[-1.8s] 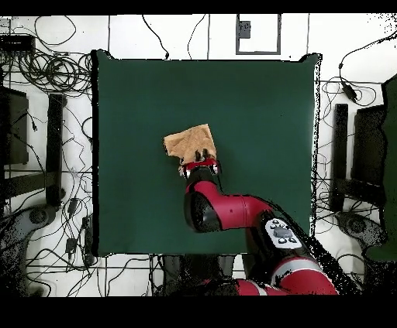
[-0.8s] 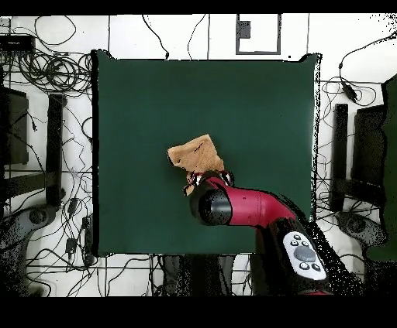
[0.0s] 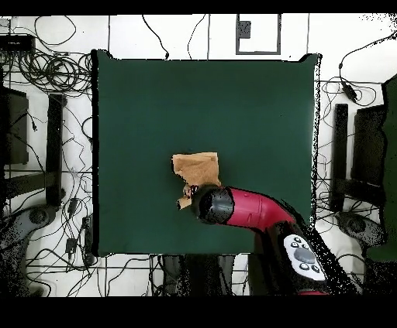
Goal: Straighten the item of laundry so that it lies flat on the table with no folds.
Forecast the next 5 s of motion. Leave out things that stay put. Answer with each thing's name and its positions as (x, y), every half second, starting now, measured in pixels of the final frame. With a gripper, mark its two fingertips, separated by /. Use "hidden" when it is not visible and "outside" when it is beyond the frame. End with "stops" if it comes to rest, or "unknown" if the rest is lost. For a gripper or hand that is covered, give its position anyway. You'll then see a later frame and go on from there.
tan towel: (198, 178) (197, 192) (197, 203) (202, 205) (206, 202) (209, 193) (215, 186) (218, 183) (226, 170) (233, 157) (234, 153)
gripper: (209, 194)/(210, 194) (204, 214)/(205, 214) (204, 224)/(205, 224) (209, 223)/(210, 223) (228, 201)/(228, 200) (229, 177)/(230, 177) (238, 174)/(239, 174) (240, 170)/(241, 170) (248, 159)/(248, 159) (251, 147)/(252, 147) (251, 143)/(252, 143)

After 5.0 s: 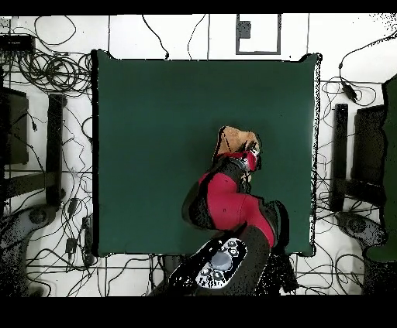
tan towel: (234, 153) (241, 155) (251, 162) (259, 167) (262, 166) (262, 164) (261, 163) (262, 163) (262, 164) (263, 165) (267, 168)
gripper: (251, 143)/(252, 143) (258, 148)/(259, 148) (270, 163)/(271, 163) (275, 166)/(276, 166) (277, 169)/(278, 169) (274, 166)/(275, 166) (269, 163)/(270, 163) (269, 163)/(270, 163) (270, 165)/(271, 165) (272, 167)/(273, 166) (280, 171)/(281, 171)

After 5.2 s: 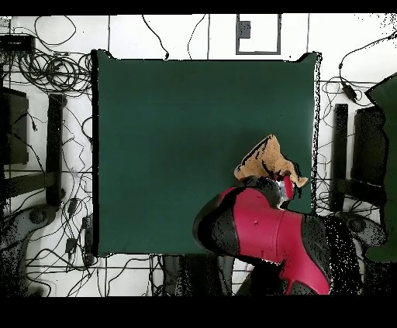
tan towel: (270, 170) (272, 171) (273, 171) (280, 175) (285, 178) (285, 179) (282, 177) (281, 180) (276, 185) (268, 186) (255, 190)
gripper: (285, 173)/(286, 173) (288, 174)/(289, 174) (286, 172)/(288, 172) (294, 176)/(295, 176) (302, 180)/(303, 180) (301, 181)/(302, 181) (298, 178)/(299, 178) (299, 180)/(300, 180) (292, 191)/(293, 191) (283, 192)/(284, 191) (274, 202)/(275, 202)

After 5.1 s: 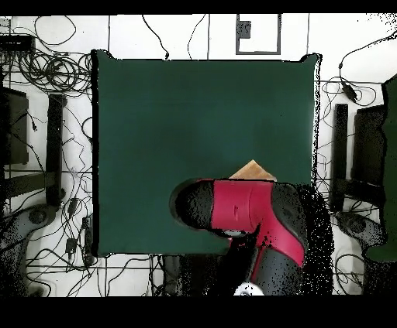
tan towel: (252, 191) (243, 191) (239, 189) (239, 189) (239, 188) (242, 190) (245, 191) (246, 178) (244, 168) (241, 165) (239, 167)
gripper: (270, 209)/(271, 209) (254, 229)/(255, 229) (251, 226)/(252, 226) (250, 227)/(251, 227) (250, 224)/(251, 224) (262, 220)/(263, 220) (268, 198)/(269, 198) (270, 170)/(271, 170) (270, 156)/(271, 156) (264, 150)/(265, 150) (262, 150)/(263, 150)

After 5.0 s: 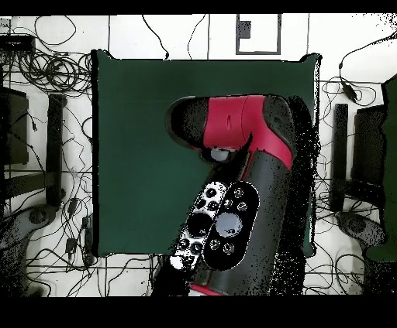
tan towel: (239, 167) (238, 172) (237, 177) (237, 179) (236, 182) (235, 180) (239, 171) (241, 166) (242, 164) stops
gripper: (262, 150)/(263, 150) (253, 165)/(254, 166) (242, 175)/(243, 175) (243, 177)/(244, 177) (243, 176)/(244, 176) (246, 173)/(247, 174) (262, 164)/(263, 164) (261, 162)/(262, 163) (258, 153)/(259, 153) (264, 152)/(264, 153) (270, 161)/(271, 161)

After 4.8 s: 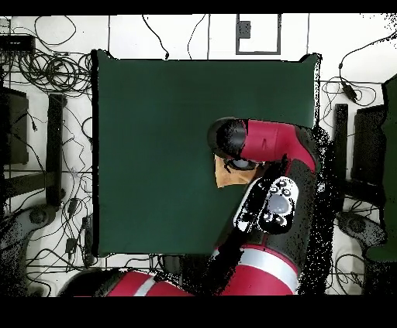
tan towel: (243, 163) (242, 163) (241, 166) (239, 169) (235, 172) (229, 178) (225, 183) (223, 188) (223, 194) (226, 197) (228, 199)
gripper: (266, 155)/(267, 156) (271, 164)/(272, 164) (267, 182)/(267, 183) (260, 188)/(260, 188) (253, 192)/(254, 193) (239, 202)/(240, 203) (236, 208)/(237, 208) (235, 215)/(236, 215) (234, 224)/(235, 224) (242, 230)/(243, 231) (250, 232)/(251, 233)

